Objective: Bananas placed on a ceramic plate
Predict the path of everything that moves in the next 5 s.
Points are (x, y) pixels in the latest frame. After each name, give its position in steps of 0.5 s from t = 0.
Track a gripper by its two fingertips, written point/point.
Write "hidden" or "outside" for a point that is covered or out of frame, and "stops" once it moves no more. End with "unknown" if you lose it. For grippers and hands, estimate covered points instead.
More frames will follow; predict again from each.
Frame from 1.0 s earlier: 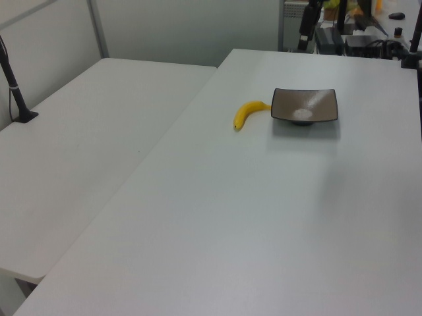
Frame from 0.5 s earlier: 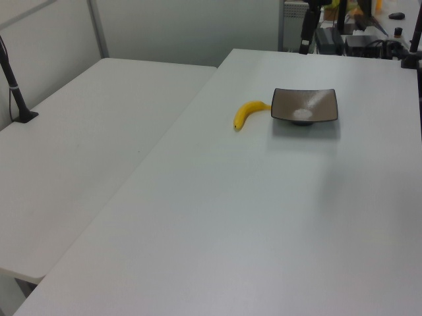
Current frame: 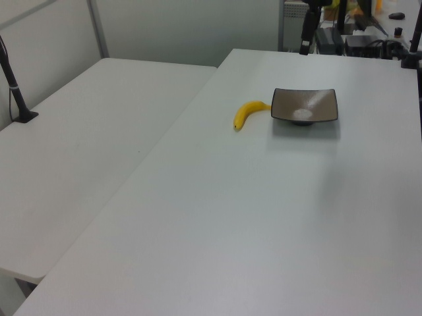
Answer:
yellow banana: (248, 111) (248, 111) (248, 111) (248, 111) (248, 111) (248, 111) (248, 111) (248, 111) (248, 111) (247, 111) (243, 90)
gripper: (307, 45)/(303, 55) (310, 50)/(297, 58) (308, 52)/(283, 54) (289, 61)/(261, 57) (272, 71)/(248, 61) (261, 85)/(238, 74) (257, 100)/(235, 88) (254, 108)/(234, 96) (252, 115)/(236, 107) (247, 113)/(239, 109) (241, 93)/(233, 88)

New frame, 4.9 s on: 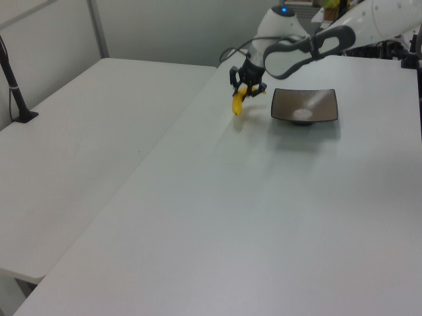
yellow banana: (242, 97) (247, 65) (277, 60) (308, 78) (320, 92) (319, 100) (316, 103) (312, 106) (309, 107) stops
gripper: (243, 101)/(235, 97) (247, 68)/(238, 64) (274, 59)/(264, 59) (302, 79)/(296, 82) (316, 93)/(310, 98) (313, 100)/(307, 106) (310, 103)/(305, 108) (307, 105)/(302, 110) (312, 94)/(297, 109) (324, 58)/(306, 70) (339, 41)/(322, 54)

